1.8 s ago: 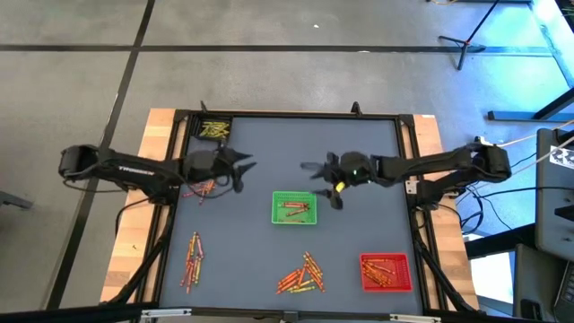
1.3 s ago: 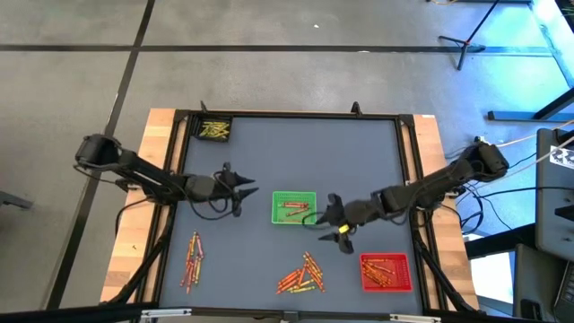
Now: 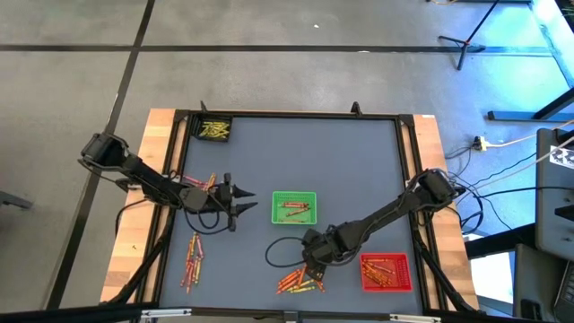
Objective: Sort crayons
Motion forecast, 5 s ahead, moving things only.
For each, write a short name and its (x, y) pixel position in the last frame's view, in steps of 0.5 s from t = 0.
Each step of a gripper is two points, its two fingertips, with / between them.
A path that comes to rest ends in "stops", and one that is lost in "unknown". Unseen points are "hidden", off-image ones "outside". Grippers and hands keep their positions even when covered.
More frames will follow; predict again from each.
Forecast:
robot's right gripper: (312, 262)/(319, 251) (313, 256)/(318, 247) (316, 250)/(317, 248) (320, 252)/(320, 252) (341, 262)/(341, 262) (366, 271)/(366, 270) (378, 270)/(379, 269) (369, 273)/(374, 264) (345, 268)/(349, 256) (330, 261)/(332, 248) (324, 266)/(324, 253)

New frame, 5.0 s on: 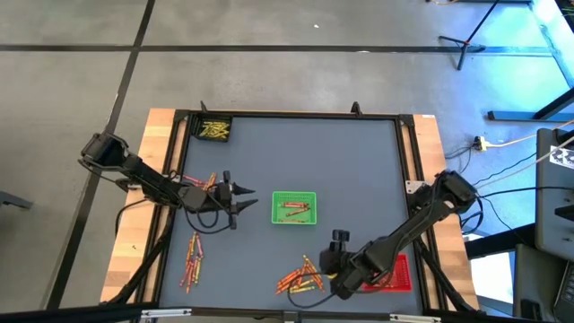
robot's left gripper: (257, 192)/(259, 200) (258, 193)/(259, 200) (258, 192)/(259, 200) (258, 192)/(259, 199) (258, 192)/(259, 199) (258, 192)/(259, 199) (258, 190)/(259, 197) (267, 182)/(269, 194) (280, 179)/(283, 190) (299, 180)/(302, 192) (300, 186)/(301, 187)
robot's right gripper: (324, 266)/(324, 253) (318, 272)/(320, 260) (306, 261)/(311, 251) (312, 259)/(317, 248) (319, 253)/(319, 251) (320, 251)/(320, 251) (315, 230)/(315, 230) (300, 188)/(300, 187) (291, 181)/(291, 180) (290, 187)/(290, 186) (289, 188)/(289, 187)

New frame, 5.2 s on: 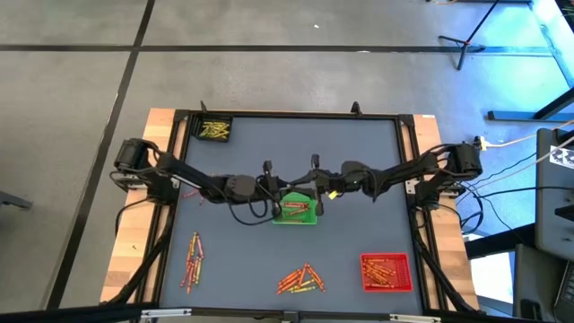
yellow crayon: hidden (265, 168) hidden (218, 129) hidden (214, 129) stops
robot's left gripper: (298, 185)/(299, 186) (261, 155)/(261, 156) (222, 123)/(222, 124) (211, 119)/(213, 121) (242, 137)/(245, 143) (260, 188)/(260, 194) (262, 208)/(262, 214) (265, 230)/(264, 237) stops
robot's right gripper: (289, 190)/(288, 186) (297, 196)/(297, 183) (298, 199)/(297, 186) (298, 199)/(298, 186) (298, 199)/(297, 186) (299, 215)/(297, 203) (312, 250)/(310, 237) (320, 271)/(324, 259) (313, 275)/(318, 264) (318, 268)/(321, 259) (324, 258)/(324, 257)

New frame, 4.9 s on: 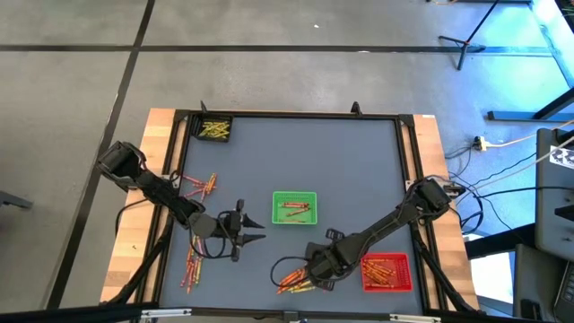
robot's right gripper: (323, 259)/(323, 258) (329, 263)/(330, 262) (352, 278)/(352, 277) (381, 276)/(382, 275) (382, 276)/(385, 268) (343, 278)/(349, 264) (314, 273)/(319, 259) (309, 276)/(314, 264) (310, 274)/(314, 263) (317, 266)/(317, 264) (326, 264)/(326, 263)

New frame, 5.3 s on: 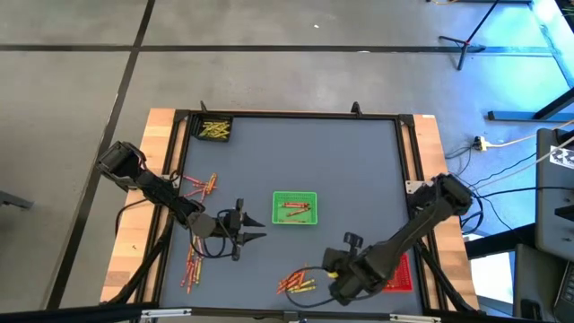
orange crayon: (302, 275) (302, 275) (302, 275) (302, 275) (302, 275) (302, 275) (302, 275) (302, 274) (299, 273) (311, 273) (342, 273)
orange crayon: (289, 276) (289, 276) (289, 276) (289, 276) (289, 276) (289, 276) (289, 276) (288, 276) (281, 268) (277, 263) (275, 261)
orange crayon: (288, 281) (288, 281) (288, 281) (288, 281) (288, 281) (288, 281) (288, 281) (288, 279) (284, 272) (281, 269) (280, 268)
robot's right gripper: (336, 265)/(336, 264) (374, 273)/(374, 271) (379, 265)/(380, 263) (357, 273)/(361, 261) (321, 274)/(320, 262) (306, 279)/(301, 268) (309, 274)/(304, 264) (307, 271)/(304, 266) (307, 267)/(306, 267) (317, 269)/(317, 268) (353, 277)/(353, 276)

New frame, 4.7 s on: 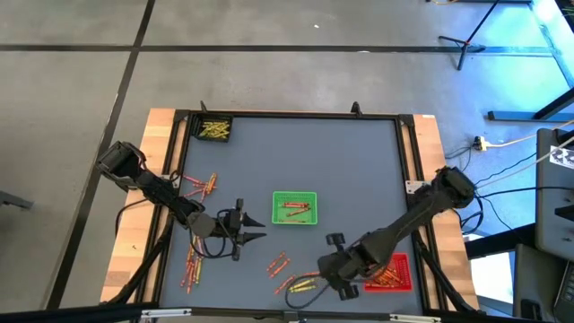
orange crayon: (317, 273) (360, 273) hidden hidden hidden (377, 272) stops
orange crayon: (275, 261) (274, 260) (274, 260) (274, 260) (274, 260) (274, 260) (274, 260) (274, 260) (274, 257) (285, 263) (315, 273)
robot's left gripper: (267, 227)/(266, 234) (267, 227)/(266, 234) (267, 227)/(266, 234) (268, 224)/(268, 230) (267, 221)/(268, 228) (256, 240)/(256, 247) (253, 246)/(252, 253) (253, 245)/(252, 252) (253, 245)/(252, 252) (254, 244)/(253, 251) (257, 240)/(256, 247)
robot's right gripper: (330, 271)/(330, 270) (371, 276)/(371, 274) (390, 272)/(391, 270) (371, 276)/(373, 265) (318, 262)/(317, 250) (290, 257)/(288, 246) (277, 262)/(274, 251) (277, 257)/(276, 252) (277, 255)/(276, 253) (289, 260)/(288, 258) (327, 274)/(327, 273)

